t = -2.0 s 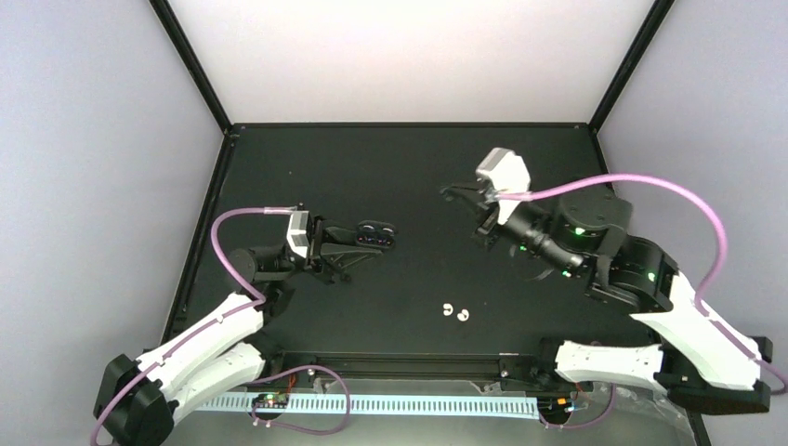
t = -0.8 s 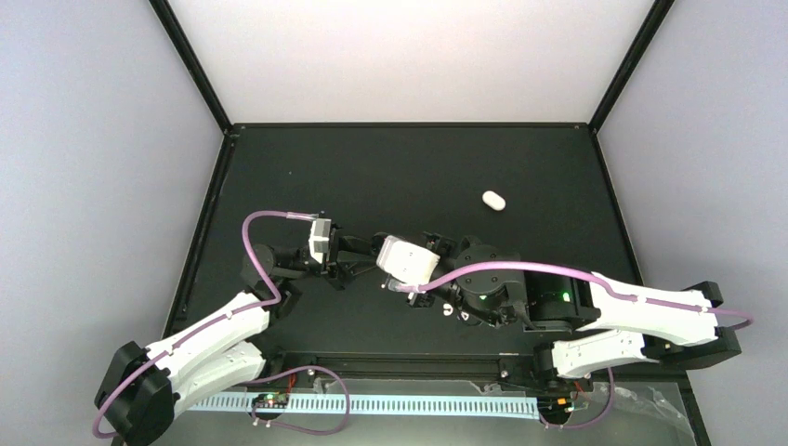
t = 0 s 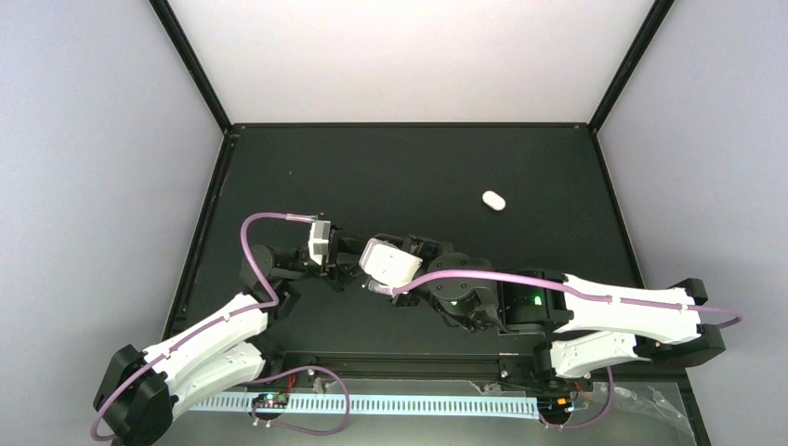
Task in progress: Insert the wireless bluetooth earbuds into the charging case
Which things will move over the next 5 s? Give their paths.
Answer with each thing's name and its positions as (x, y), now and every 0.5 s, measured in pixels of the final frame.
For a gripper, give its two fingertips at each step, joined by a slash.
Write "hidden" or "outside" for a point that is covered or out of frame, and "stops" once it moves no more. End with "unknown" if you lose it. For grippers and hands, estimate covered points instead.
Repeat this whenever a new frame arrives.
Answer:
black charging case: (387, 246) (386, 246) (385, 246) (385, 246) (386, 247) (387, 246) (368, 251) (347, 261) (341, 269) stops
black earbud: hidden hidden hidden hidden hidden (378, 248) (359, 255) (337, 266) (331, 275) stops
left gripper: (384, 246)/(390, 262) (383, 246)/(390, 262) (383, 246)/(389, 262) (383, 246)/(389, 262) (384, 247)/(390, 263) (383, 247)/(389, 263) (367, 252)/(374, 268) (349, 261)/(357, 279) (343, 269)/(351, 287) stops
right gripper: (377, 249)/(374, 255) (376, 249)/(374, 255) (376, 249)/(373, 255) (375, 248)/(372, 256) (376, 246)/(373, 259) (387, 240)/(379, 256) (401, 248)/(396, 260) (382, 266)/(383, 277) (350, 270)/(356, 283) stops

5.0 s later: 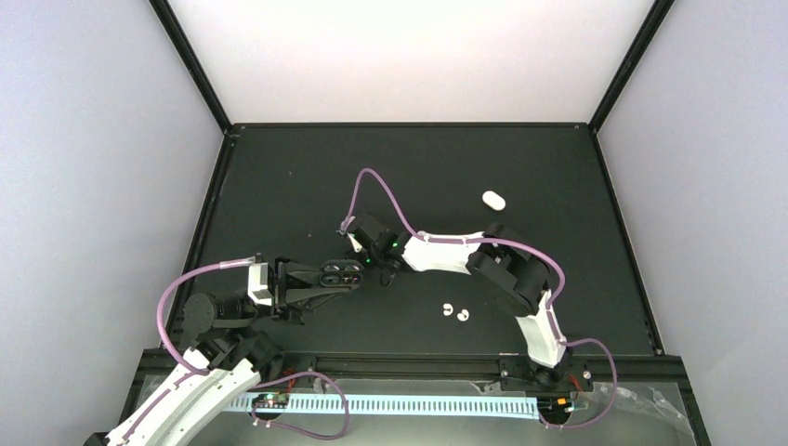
black charging case: (341, 274) (341, 274) (341, 275) (340, 276) (339, 276) (347, 267) (371, 249) (378, 249) (380, 257) stops
black earbud: (331, 280) (331, 280) (331, 281) (330, 282) (329, 282) (337, 273) (361, 253) (368, 253) (370, 260) stops
black earbud: hidden hidden hidden hidden hidden (426, 234) (451, 243) (465, 242) (460, 249) (449, 253) (429, 255)
left gripper: (343, 274)/(351, 291) (343, 274)/(351, 292) (343, 275)/(350, 292) (342, 276)/(350, 293) (342, 276)/(349, 293) (349, 267)/(356, 284) (371, 248)/(378, 264) (376, 249)/(383, 265) (378, 257)/(385, 274) stops
right gripper: (347, 271)/(355, 285) (346, 272)/(352, 285) (344, 273)/(349, 284) (343, 275)/(347, 282) (347, 269)/(350, 276) (408, 239)/(408, 245) (451, 239)/(450, 245) (465, 238)/(464, 244) (460, 246)/(459, 252) (450, 250)/(448, 256) (430, 251)/(429, 257)

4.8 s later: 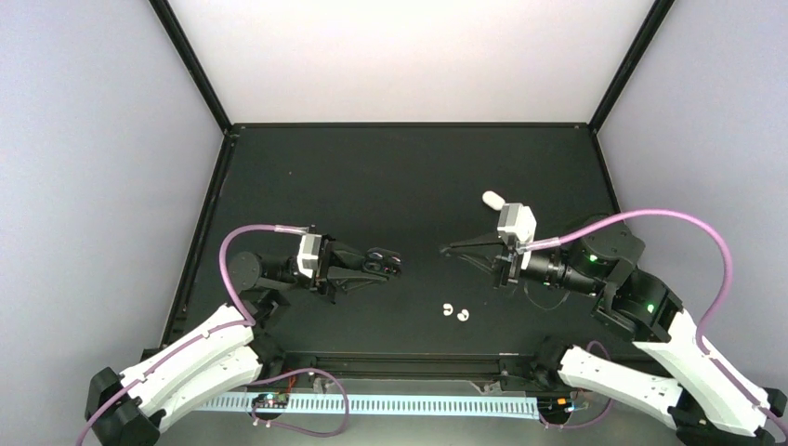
black earbud: (443, 250) (413, 261) (404, 262) (398, 262) (392, 261) (391, 262) (390, 263) stops
right gripper: (445, 246)/(443, 253) (413, 256)/(413, 262) (404, 257)/(404, 264) (398, 257)/(398, 264) (392, 257)/(392, 264) (391, 258)/(391, 264) (390, 259)/(390, 265) (391, 261)/(391, 268) (398, 254)/(394, 271) (420, 232)/(404, 273) (414, 236)/(396, 268)

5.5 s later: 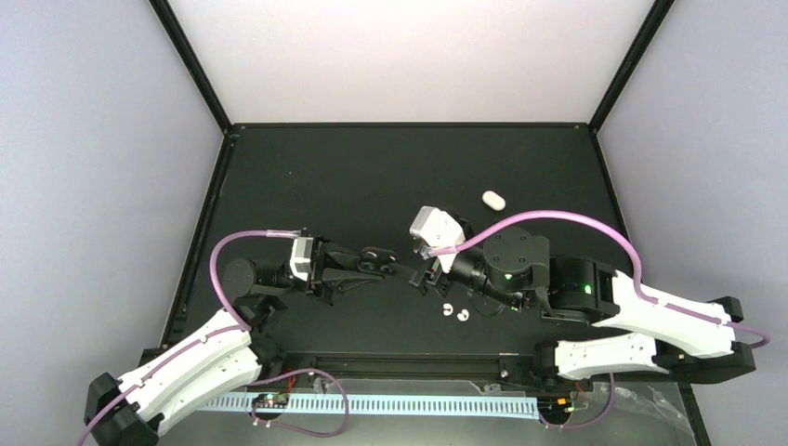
black charging case: (377, 261) (377, 261) (377, 262) (377, 263) (377, 264) (377, 264) (377, 265) (377, 265) (375, 270) stops
right gripper: (409, 240)/(388, 262) (408, 240)/(387, 262) (405, 240)/(384, 262) (401, 241)/(380, 261) (390, 244)/(370, 261) (379, 248)/(362, 265) (378, 249)/(361, 266) (394, 245)/(375, 262) (412, 232)/(393, 244) (397, 248)/(380, 260) (401, 251)/(385, 263)

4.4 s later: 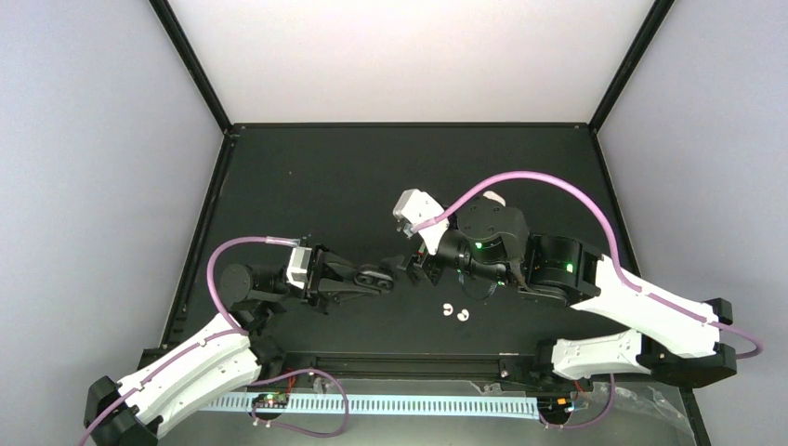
black charging case: (374, 277) (374, 278) (373, 207) (334, 207) (325, 213) stops
left gripper: (373, 274)/(379, 292) (373, 274)/(379, 292) (374, 202)/(382, 214) (336, 200)/(341, 212) (329, 206)/(329, 219) (330, 206)/(327, 223) (330, 201)/(333, 218) (331, 195)/(338, 212) (334, 190)/(341, 204) stops
right gripper: (396, 248)/(379, 260) (399, 251)/(383, 263) (428, 243)/(414, 249) (435, 265)/(424, 272) (437, 267)/(426, 274) (436, 260)/(429, 268) (432, 240)/(435, 254) (446, 216)/(456, 236) (489, 188)/(502, 213) (486, 186)/(496, 209) (482, 185)/(491, 206)

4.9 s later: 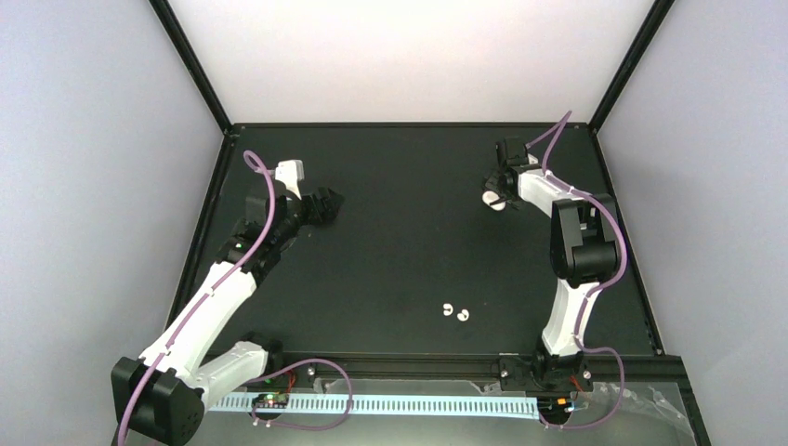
white charging case: (494, 200) (488, 200) (483, 201) (484, 202) (486, 202) (480, 207) (461, 224) (435, 242) (399, 243) (392, 243) (392, 244)
left gripper: (335, 191)/(343, 201) (336, 191)/(344, 201) (336, 191)/(345, 201) (337, 191)/(346, 201) (337, 191)/(346, 201) (343, 197)/(353, 209) (361, 219)/(373, 237) (376, 236)/(390, 261) (372, 228)/(390, 254) (351, 239)/(364, 242) (344, 244)/(355, 242)
right gripper: (484, 184)/(491, 206) (476, 190)/(490, 206) (468, 197)/(489, 206) (472, 199)/(490, 207) (475, 202)/(491, 207) (474, 208)/(486, 213) (461, 222)/(463, 232) (459, 240)/(452, 253) (459, 248)/(454, 256) (410, 236)/(418, 255) (383, 234)/(408, 253)

